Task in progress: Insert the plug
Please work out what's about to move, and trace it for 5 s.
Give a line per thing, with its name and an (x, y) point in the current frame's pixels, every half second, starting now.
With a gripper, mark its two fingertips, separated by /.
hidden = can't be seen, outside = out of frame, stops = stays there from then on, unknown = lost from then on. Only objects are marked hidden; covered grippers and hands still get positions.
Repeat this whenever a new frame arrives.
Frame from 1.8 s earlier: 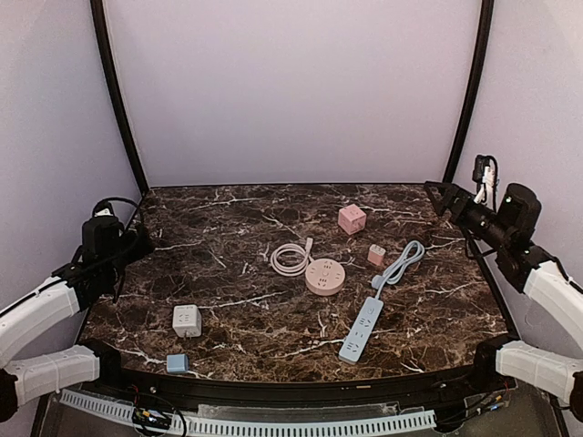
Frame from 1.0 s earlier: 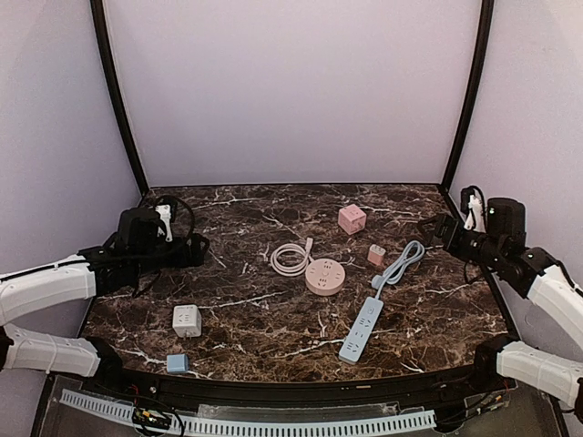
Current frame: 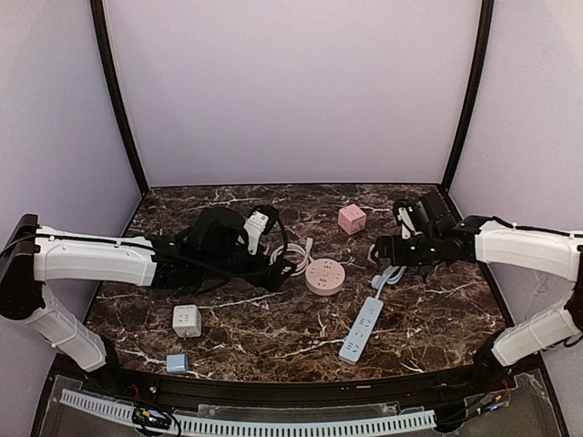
small pink plug adapter: (376, 255) (376, 255) (376, 255) (375, 255) (356, 242) (331, 228) (320, 227) (311, 231) (303, 234) (299, 236) (300, 238)
robot's left gripper: (264, 250)/(295, 267) (263, 253)/(293, 268) (264, 253)/(293, 268) (264, 254)/(293, 268) (263, 255)/(290, 271) (270, 242)/(289, 258) (288, 229)/(292, 240) (297, 228)/(295, 236) (298, 231)/(297, 236) (300, 232)/(299, 234) (299, 240)/(300, 241)
robot's right gripper: (372, 255)/(404, 255) (358, 248)/(382, 234) (369, 258)/(384, 246) (373, 254)/(377, 250) (361, 240)/(367, 237) (333, 236)/(337, 234) (328, 227)/(329, 225) (318, 231)/(319, 230) (307, 235)/(308, 233) (304, 235)/(305, 233) (300, 234)/(313, 230)

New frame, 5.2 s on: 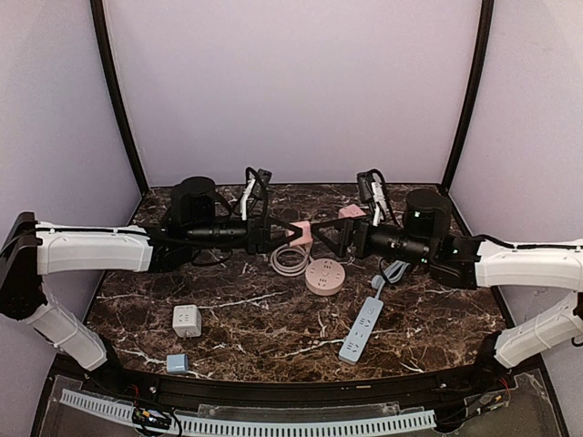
small pink plug adapter: (300, 233) (297, 233) (308, 243) (306, 258) (308, 263) (309, 266) (307, 267) (295, 273) (286, 277) stops
round pink power strip: (324, 276) (324, 276) (324, 276) (324, 276) (324, 276) (324, 276) (323, 278) (309, 285) (298, 291) stops
robot's left gripper: (297, 231)/(300, 233) (294, 233)/(301, 234) (305, 240)/(313, 242) (304, 256)/(312, 259) (307, 261)/(314, 264) (307, 264)/(315, 267) (304, 264)/(312, 267) (283, 273)/(291, 278) stops
robot's right gripper: (313, 229)/(334, 225) (329, 234)/(359, 242) (360, 231)/(387, 246) (354, 244)/(382, 259) (357, 246)/(385, 261) (357, 246)/(385, 261) (357, 248)/(385, 262) (356, 249)/(384, 263) (354, 251)/(383, 264) stops

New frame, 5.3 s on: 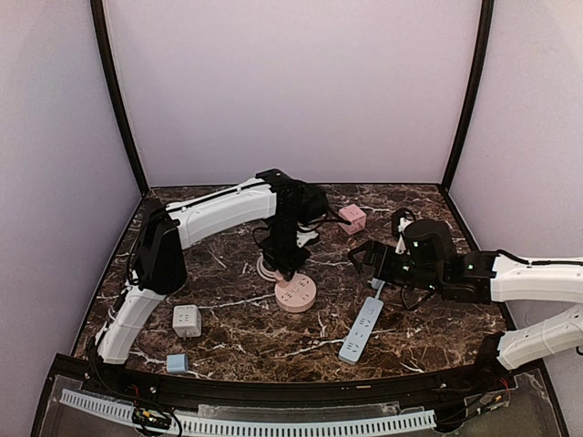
robot's right gripper: (350, 254)/(378, 265) (347, 250)/(374, 260) (345, 252)/(372, 260) (343, 252)/(369, 259) (343, 253)/(368, 260) stops

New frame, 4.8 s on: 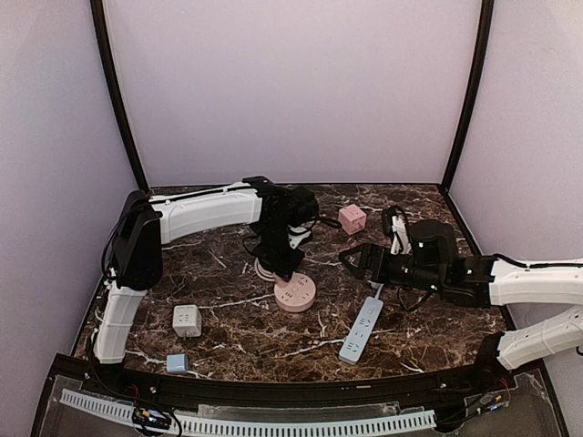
round pink power strip: (295, 292) (291, 294) (291, 294) (290, 295) (288, 293) (283, 290) stops
robot's left gripper: (279, 276)/(286, 281) (273, 278)/(281, 283) (275, 278)/(282, 283) (274, 277)/(281, 282) (274, 276)/(281, 282) (267, 275)/(273, 282) (266, 273)/(273, 278) (265, 275)/(274, 285) (259, 273)/(278, 292) (266, 274)/(282, 290) (271, 267)/(282, 279)

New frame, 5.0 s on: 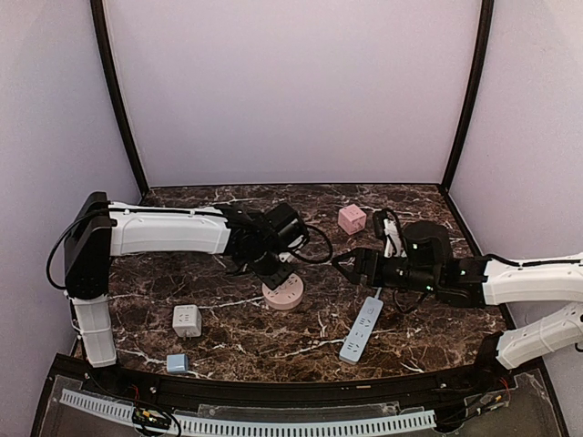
robot's left gripper: (271, 267)/(282, 279) (271, 271)/(281, 282) (273, 271)/(279, 278) (267, 279)/(273, 285) (271, 271)/(277, 278) (271, 268)/(277, 274) (276, 271)/(281, 277) (277, 269)/(282, 275) (273, 268)/(278, 274) (274, 270)/(279, 276) (270, 273)/(275, 279)

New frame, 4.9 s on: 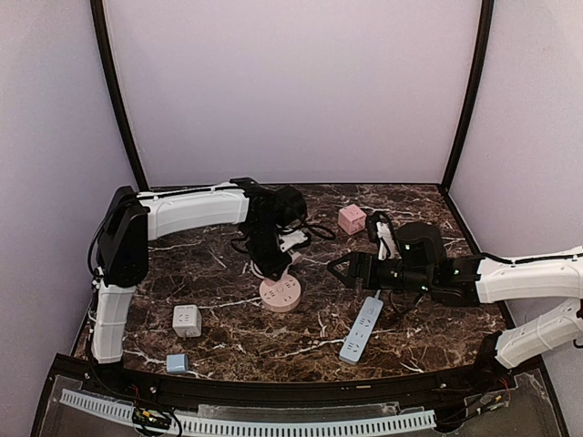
white cube socket: (187, 320) (187, 320) (187, 320) (187, 320) (187, 320) (187, 320) (187, 320) hidden hidden hidden (210, 290)
robot's left gripper: (270, 272)/(275, 279) (269, 274)/(274, 280) (269, 277)/(274, 283) (268, 275)/(275, 284) (248, 269)/(270, 289) (195, 268)/(227, 279) (163, 309)/(198, 314) (178, 325)/(207, 327) (199, 301)/(221, 302) (179, 307)/(218, 310) (153, 349)/(187, 349)
robot's right gripper: (329, 267)/(353, 269) (328, 266)/(352, 269) (326, 268)/(351, 270) (328, 263)/(352, 266) (326, 265)/(351, 267) (323, 268)/(348, 268) (318, 268)/(344, 268) (317, 269)/(342, 268) stops

